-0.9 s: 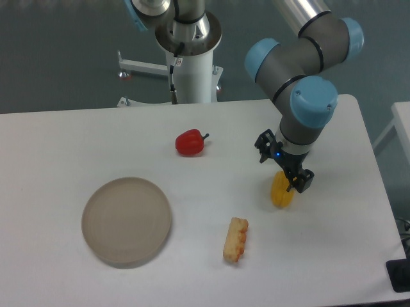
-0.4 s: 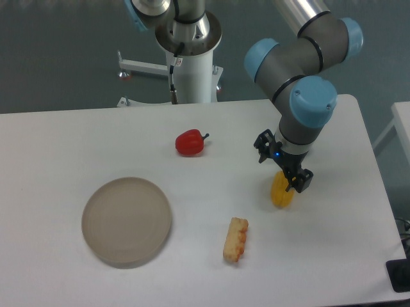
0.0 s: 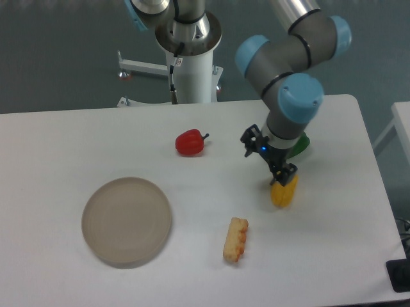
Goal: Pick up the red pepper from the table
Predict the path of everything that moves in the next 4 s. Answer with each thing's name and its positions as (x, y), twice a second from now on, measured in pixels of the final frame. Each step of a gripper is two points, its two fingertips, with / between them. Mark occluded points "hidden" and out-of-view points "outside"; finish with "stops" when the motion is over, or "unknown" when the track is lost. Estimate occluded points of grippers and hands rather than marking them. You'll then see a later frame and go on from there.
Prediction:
red pepper: (190, 143) (190, 143) (190, 143) (191, 144) (204, 148) (243, 151) (272, 161) (278, 169) (278, 173)
gripper: (272, 179)/(248, 154) (226, 162)/(207, 136) (191, 148)/(178, 122) (188, 156)/(180, 138) (196, 158)/(191, 147) (244, 158)/(235, 148) (278, 171)/(268, 162) (278, 182)/(268, 172) (278, 181)/(269, 171)

